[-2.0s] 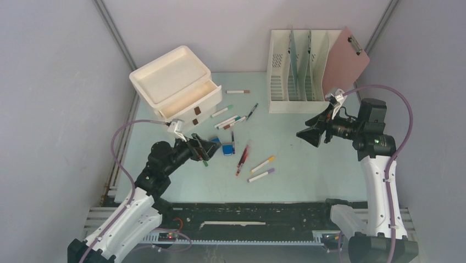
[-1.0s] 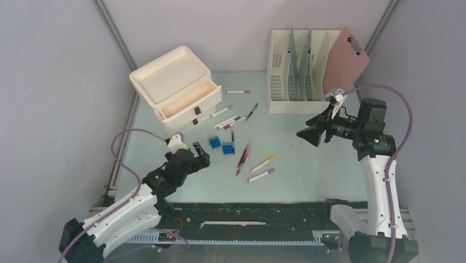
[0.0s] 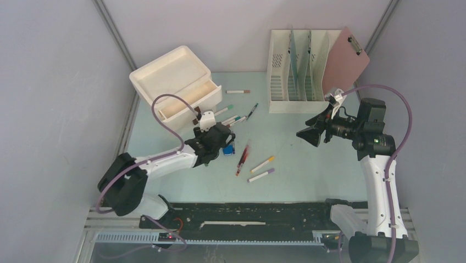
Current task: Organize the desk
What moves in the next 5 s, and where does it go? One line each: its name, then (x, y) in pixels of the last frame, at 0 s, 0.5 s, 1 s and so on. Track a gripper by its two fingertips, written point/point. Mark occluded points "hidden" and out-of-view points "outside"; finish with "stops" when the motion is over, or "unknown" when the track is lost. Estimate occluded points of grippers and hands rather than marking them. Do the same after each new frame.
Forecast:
blue square eraser: hidden hidden hidden hidden hidden (214, 136) (205, 124) (197, 112) hidden hidden hidden
robot's left gripper: (206, 140)/(219, 137) (208, 145)/(221, 143) (208, 143)/(220, 141) (210, 144)/(218, 143) (214, 149)/(222, 149) (212, 138)/(220, 141) (201, 123)/(209, 125) (192, 112)/(201, 113) (178, 100)/(188, 100) (178, 97)/(187, 97) (174, 99)/(189, 98)

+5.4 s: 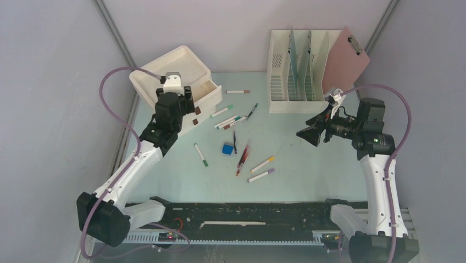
robot's left gripper: (173, 97)/(189, 96) (184, 103)/(205, 103) (203, 124)/(219, 126) (208, 135)/(227, 137) (209, 141)/(229, 143) (219, 147)/(238, 152) (223, 145)/(236, 150) (223, 146)/(234, 150) (225, 146)/(232, 150) (218, 136)/(226, 139) (198, 121)/(208, 123)

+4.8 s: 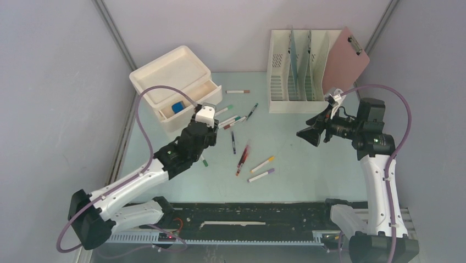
robot's left gripper: (206, 126)/(215, 128) (181, 107)/(191, 108) (179, 97)/(189, 97) (179, 96)/(189, 96) (177, 95)/(191, 95) (173, 96)/(196, 96) (188, 116)/(208, 117) (206, 120)/(221, 123) (205, 119)/(220, 120) (193, 110)/(207, 108) (191, 107)/(194, 106)

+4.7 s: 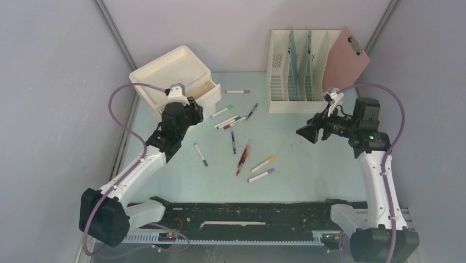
white drawer with brown handle: (186, 100) (183, 95) (179, 91) (171, 90) stops
white drawer with brown handle: hidden (183, 102) (183, 102) (175, 103) stops
robot's left gripper: (193, 109)/(201, 107) (187, 104)/(190, 103) (178, 103)/(183, 102) (164, 105)/(170, 101) (167, 116)/(185, 110) (171, 117)/(187, 113) (172, 114)/(181, 111) (176, 113)/(178, 112) (178, 115)/(178, 115) (174, 124)/(183, 120) (175, 113)/(182, 110)

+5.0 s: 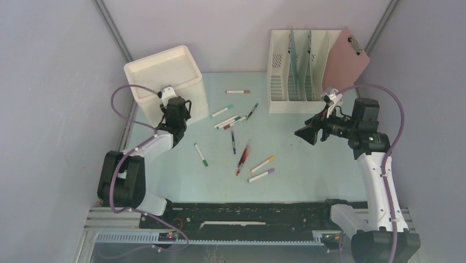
robot's left gripper: (175, 113)/(182, 109) (177, 114)/(181, 113) (178, 114)/(178, 114) (181, 119)/(181, 119) (187, 131)/(187, 131) (174, 120)/(184, 116) (176, 115)/(184, 112) (175, 114)/(180, 111) (178, 112)/(178, 112) (179, 115)/(179, 115) (184, 127)/(184, 127)

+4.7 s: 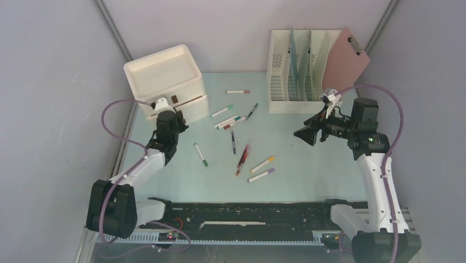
robot's left gripper: (181, 118)/(181, 118) (185, 129)/(185, 129) (188, 136)/(192, 135) (188, 133)/(204, 132) (210, 132)/(225, 135) (215, 130)/(233, 134) (222, 129)/(240, 129) (230, 136)/(242, 137) (232, 140)/(241, 141) (234, 141)/(239, 142) (229, 147)/(229, 147)
robot's right gripper: (294, 133)/(303, 123) (294, 133)/(303, 123) (294, 133)/(303, 123) (295, 134)/(304, 123) (286, 145)/(292, 135) (280, 153)/(285, 141) (280, 150)/(287, 138) (279, 148)/(288, 136) (282, 145)/(291, 132) stops

